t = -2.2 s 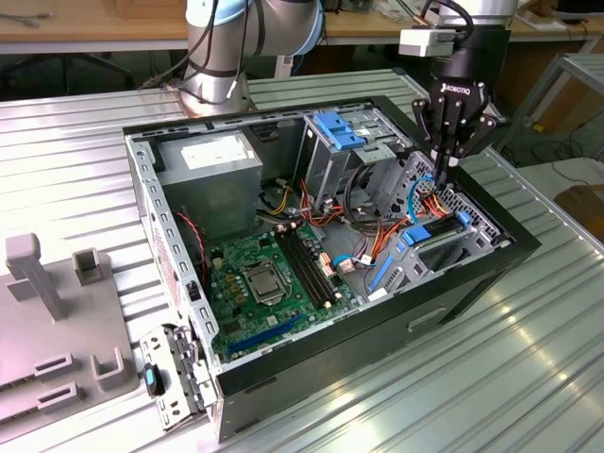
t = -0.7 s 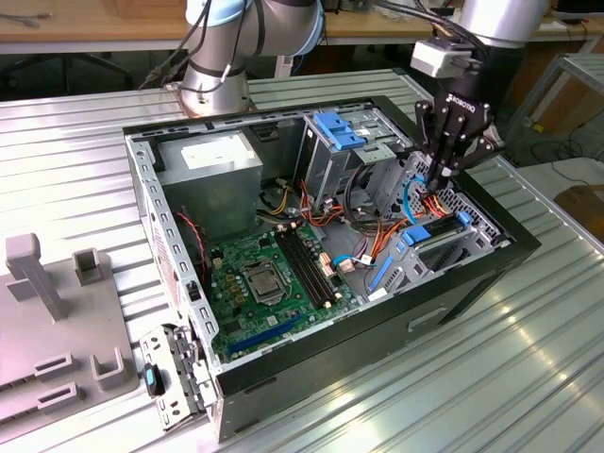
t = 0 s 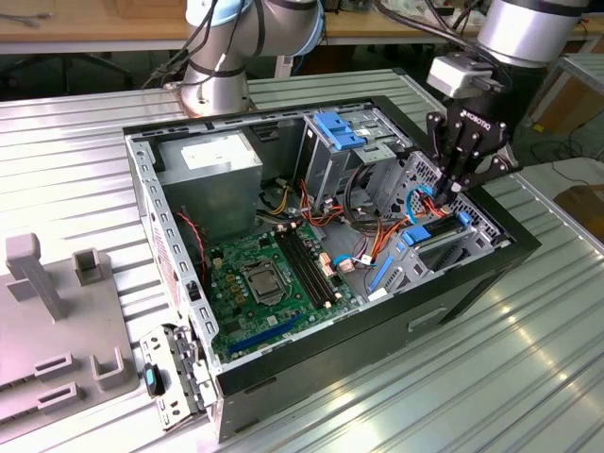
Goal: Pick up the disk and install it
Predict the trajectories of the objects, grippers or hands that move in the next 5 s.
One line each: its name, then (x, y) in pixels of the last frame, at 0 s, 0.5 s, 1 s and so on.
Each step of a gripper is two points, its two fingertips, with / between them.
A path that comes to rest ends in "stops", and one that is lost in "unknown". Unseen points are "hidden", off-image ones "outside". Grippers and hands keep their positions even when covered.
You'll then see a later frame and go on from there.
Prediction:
gripper: (445, 195)/(448, 198) (448, 202)/(452, 205) (443, 200)/(446, 204) (445, 201)/(449, 204) (449, 203)/(452, 207) (449, 207)/(452, 210) (447, 208)/(451, 212) stops

